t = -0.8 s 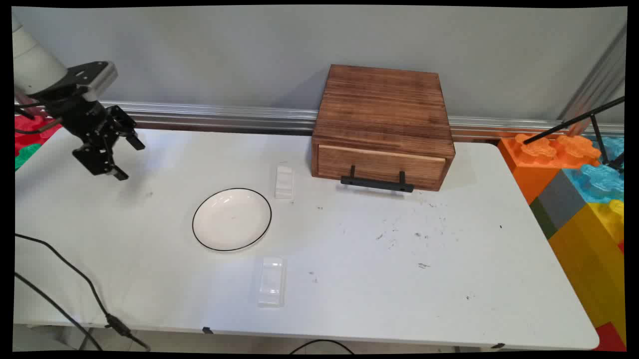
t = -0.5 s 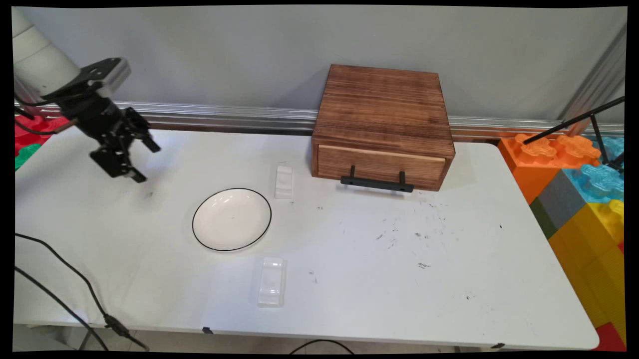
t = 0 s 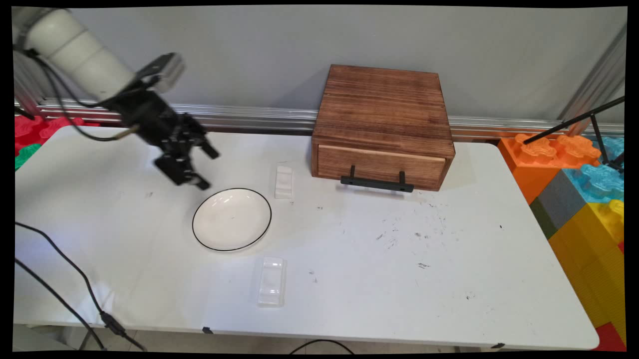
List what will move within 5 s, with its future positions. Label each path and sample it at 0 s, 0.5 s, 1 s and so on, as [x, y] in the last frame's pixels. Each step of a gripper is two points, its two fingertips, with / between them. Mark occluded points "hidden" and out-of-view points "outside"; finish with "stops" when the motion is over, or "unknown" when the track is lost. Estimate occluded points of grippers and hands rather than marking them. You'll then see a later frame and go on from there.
wooden drawer with black handle: [379, 138] [379, 138] [379, 138] [379, 138] [379, 138] [379, 138] [380, 140] [381, 144] [381, 157] [380, 173] [381, 188]
metal knife: hidden hidden hidden hidden hidden hidden hidden hidden [376, 162] [376, 171] [376, 185]
metal fork: hidden hidden hidden hidden hidden hidden hidden hidden [375, 174] [375, 184] [376, 200]
white cutlery rest: hidden hidden hidden hidden hidden hidden hidden hidden [391, 164] [391, 174] [391, 188]
black robot gripper: [216, 156]/[206, 186] [265, 159]/[260, 186] [315, 162]/[315, 186] [362, 165]/[366, 186] [365, 174]/[369, 198] [369, 182]/[372, 209] [370, 189]/[373, 219] [371, 197]/[373, 230] [368, 216]/[370, 250] [365, 238]/[367, 277] [364, 261]/[366, 301]

